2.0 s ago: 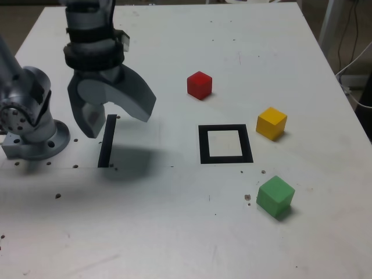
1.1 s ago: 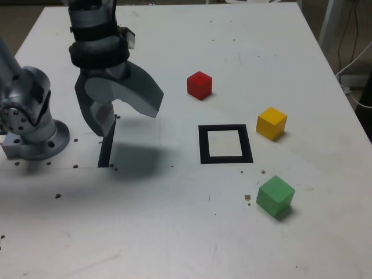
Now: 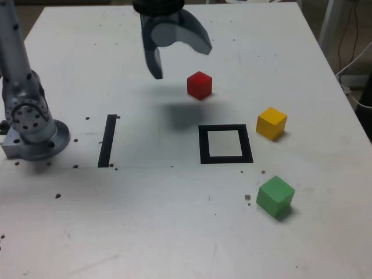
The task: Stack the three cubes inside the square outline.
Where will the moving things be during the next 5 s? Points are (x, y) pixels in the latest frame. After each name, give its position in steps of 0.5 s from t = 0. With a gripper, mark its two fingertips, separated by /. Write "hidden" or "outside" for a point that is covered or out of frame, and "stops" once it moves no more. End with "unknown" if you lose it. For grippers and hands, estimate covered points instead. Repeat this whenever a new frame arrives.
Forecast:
red cube: (199, 85) (199, 85) (199, 85) (199, 85) (198, 86) (203, 95) (209, 107) (215, 119) (220, 131) (223, 135) (223, 136)
gripper: (209, 67)/(162, 72) (216, 68)/(179, 81) (214, 82)/(185, 93) (210, 87)/(191, 96) (203, 92)/(192, 97) (207, 97)/(195, 100) (212, 123)/(200, 125) (223, 139)/(211, 140) (231, 142)/(212, 143) (256, 138)/(212, 141) (255, 133)/(206, 135)

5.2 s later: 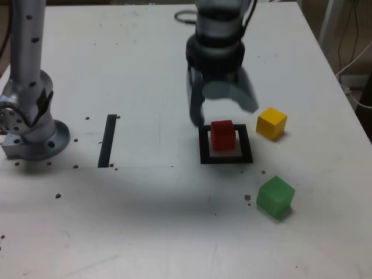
yellow cube: (271, 123) (271, 123) (271, 123) (271, 123) (268, 123) (263, 120) (256, 112) (233, 106) (215, 102) (218, 109) (222, 117)
gripper: (253, 117)/(202, 117) (292, 93)/(237, 82) (285, 134)/(246, 104) (284, 142)/(253, 118) (268, 130)/(258, 123) (260, 124)/(256, 122) (259, 94)/(257, 93) (212, 100)/(210, 99) (204, 108)/(200, 108) (215, 116)/(211, 116) (220, 123)/(213, 122)

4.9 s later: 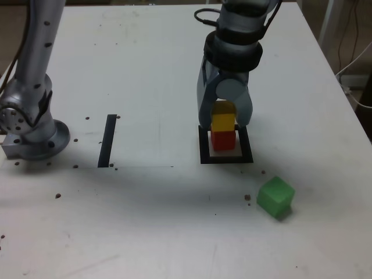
green cube: (276, 196) (276, 196) (276, 196) (276, 196) (276, 196) (276, 196) (276, 196) (278, 196) (280, 196) (282, 196) (285, 169)
gripper: (217, 122)/(212, 121) (240, 133)/(211, 129) (259, 120)/(208, 114) (258, 109)/(202, 105) (265, 138)/(202, 136) (307, 167)/(248, 181) (295, 185)/(246, 197) (303, 193)/(259, 203) (281, 195)/(257, 200) (271, 191)/(263, 193) (272, 167)/(272, 167)

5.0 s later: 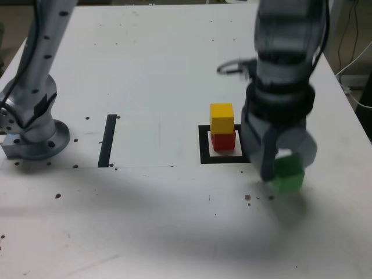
green cube: (287, 173) (257, 114) (225, 86) (220, 90) (219, 96) (219, 98) (220, 98) (223, 101) stops
gripper: (270, 171)/(270, 171) (250, 111)/(250, 111) (213, 80)/(213, 80) (212, 85)/(212, 85) (213, 92)/(210, 91) (225, 96)/(211, 95) (236, 97)/(209, 95) (249, 100)/(210, 97) (250, 80)/(197, 78) (198, 82)/(141, 76) (155, 109)/(102, 100)

